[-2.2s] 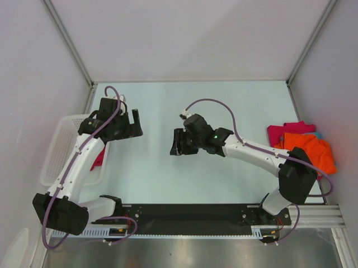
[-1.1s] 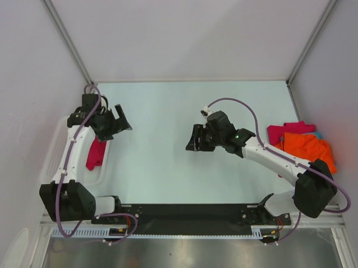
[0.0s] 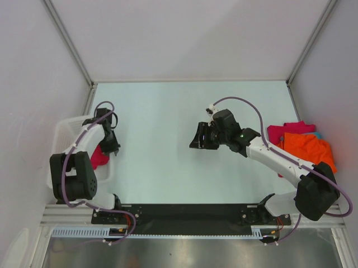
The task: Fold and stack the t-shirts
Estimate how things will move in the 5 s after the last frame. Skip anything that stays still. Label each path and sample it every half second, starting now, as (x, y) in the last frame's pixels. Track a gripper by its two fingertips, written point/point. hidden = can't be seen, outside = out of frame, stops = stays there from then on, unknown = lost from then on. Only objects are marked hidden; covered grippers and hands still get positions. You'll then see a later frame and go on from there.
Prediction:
white plastic basket: (82, 151) (91, 138) (100, 126) (110, 113) (95, 113) (82, 121) (81, 126) (92, 131) (103, 133) (109, 143) (107, 150)
crumpled red t-shirt: (98, 147) (107, 135) (115, 122) (124, 109) (106, 107) (96, 115) (95, 119) (104, 120) (114, 126) (120, 138) (117, 143)
robot's left gripper: (112, 156)/(116, 155) (121, 148)/(123, 148) (142, 133)/(144, 133) (135, 117)/(137, 117) (115, 119)/(117, 119) (109, 134)/(111, 134) (104, 141)/(114, 141) (120, 134)/(133, 135) (129, 135)/(131, 135) (134, 145)/(136, 145) (138, 149)/(140, 149)
robot's right gripper: (191, 146)/(198, 146) (193, 144)/(200, 145) (195, 141)/(203, 141) (203, 133)/(211, 133) (201, 133)/(210, 133) (199, 136)/(207, 136) (199, 136)/(207, 136) (193, 140)/(202, 139) (193, 140)/(201, 139) (196, 146)/(204, 145) (197, 144)/(205, 143)

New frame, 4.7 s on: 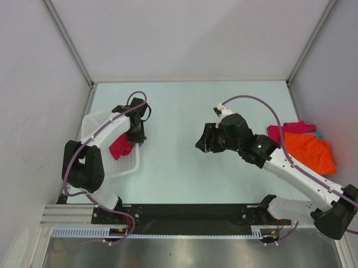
white plastic basket: (110, 144) (105, 153) (103, 156) (99, 159) (96, 160) (96, 158) (96, 159) (106, 155) (146, 145) (185, 148) (196, 154)
crumpled red t-shirt: (121, 139) (115, 146) (112, 148) (110, 151) (110, 151) (112, 150) (111, 151) (118, 148) (155, 140) (194, 146) (205, 153)
robot's left gripper: (137, 146)/(139, 145) (135, 157)/(137, 156) (131, 157)/(133, 156) (126, 163)/(128, 162) (121, 164)/(123, 165) (123, 168)/(125, 168) (122, 168)/(125, 168) (123, 166)/(126, 166) (173, 157)/(175, 158) (205, 175)/(207, 176) (209, 175)/(223, 186)
robot's right gripper: (196, 145)/(204, 144) (197, 144)/(205, 143) (198, 144)/(206, 143) (199, 143)/(207, 143) (205, 139)/(213, 139) (210, 138)/(218, 137) (212, 138)/(220, 137) (212, 139)/(220, 137) (219, 137)/(228, 137) (238, 130)/(247, 132) (239, 130)/(248, 132)

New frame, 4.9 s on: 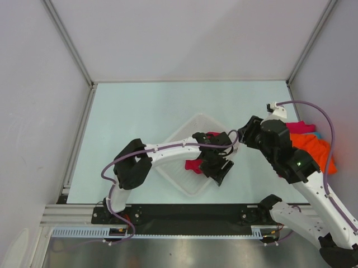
crumpled red t-shirt: (205, 153) (203, 150) (202, 148) (202, 148) (202, 148) (201, 148) (200, 149) (212, 129) (242, 109) (249, 112) (246, 135)
robot's left gripper: (209, 177)/(220, 185) (208, 166)/(224, 178) (190, 142)/(209, 152) (166, 137)/(187, 142) (153, 139)/(174, 140) (152, 140)/(173, 141) (150, 141)/(171, 142) (148, 144)/(169, 146) (151, 145)/(171, 147) stops
robot's right gripper: (239, 130)/(248, 132) (239, 130)/(248, 133) (236, 130)/(245, 133) (221, 135)/(231, 137) (206, 150)/(215, 151) (198, 156)/(208, 156) (197, 152)/(197, 152) (221, 106)/(221, 106) (259, 69)/(259, 69) (265, 70)/(265, 70) (259, 94)/(270, 97)

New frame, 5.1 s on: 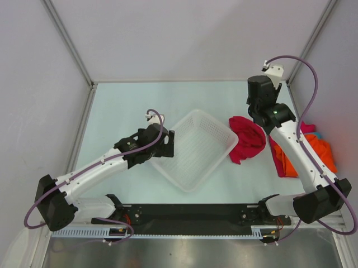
white plastic basket: (192, 151) (192, 151) (192, 151) (192, 151) (192, 151) (186, 158) (157, 151) (130, 139) (102, 148) (83, 162) (88, 166)
robot's left gripper: (151, 147)/(171, 148) (151, 146)/(171, 148) (150, 145)/(170, 147) (148, 145)/(168, 147) (146, 145)/(166, 146) (143, 144)/(163, 145) (139, 143)/(159, 144) (135, 152)/(154, 153) (136, 154)/(154, 155) stops
robot's right gripper: (258, 95)/(268, 98) (235, 128)/(245, 130) (227, 138)/(236, 140) (229, 140)/(238, 142) (229, 145)/(238, 147) (225, 146)/(225, 146) (184, 127)/(184, 127) (155, 112)/(155, 112) (135, 119)/(135, 119) (115, 149)/(115, 149) (118, 154)/(120, 155)

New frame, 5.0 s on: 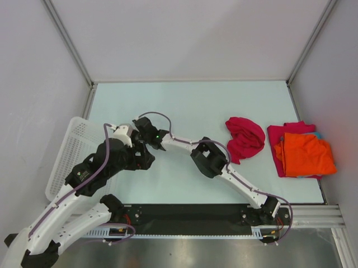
white plastic basket: (88, 166) (87, 164) (87, 162) (88, 159) (88, 159) (88, 159) (88, 159) (87, 159) (84, 159) (81, 158) (78, 156)
robot's right gripper: (118, 154)/(120, 154) (120, 155)/(124, 157) (121, 150)/(126, 151) (118, 142)/(123, 144) (120, 130)/(125, 132) (135, 122)/(139, 125) (130, 128)/(134, 131) (127, 141)/(131, 144) (115, 151)/(115, 151) (111, 153)/(111, 153) (117, 155)/(117, 155)

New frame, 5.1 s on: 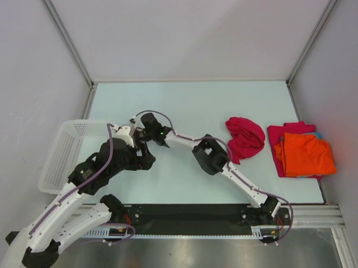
robot's left gripper: (136, 157)/(154, 157) (132, 158)/(151, 156) (125, 152)/(143, 151) (134, 148)/(151, 145) (187, 145)/(201, 149) (212, 150)/(222, 157) (230, 155)/(235, 160) (233, 157)/(237, 162) (226, 150)/(233, 155) (226, 151)/(232, 154) (233, 155)/(238, 158)
robot's right gripper: (122, 153)/(122, 153) (182, 107)/(182, 107) (191, 107)/(191, 107) (206, 113)/(209, 115) (226, 118)/(231, 121) (237, 120)/(243, 124) (241, 127)/(247, 131) (244, 133)/(251, 137) (241, 137)/(247, 139) (244, 136)/(251, 139) (249, 137)/(256, 140)

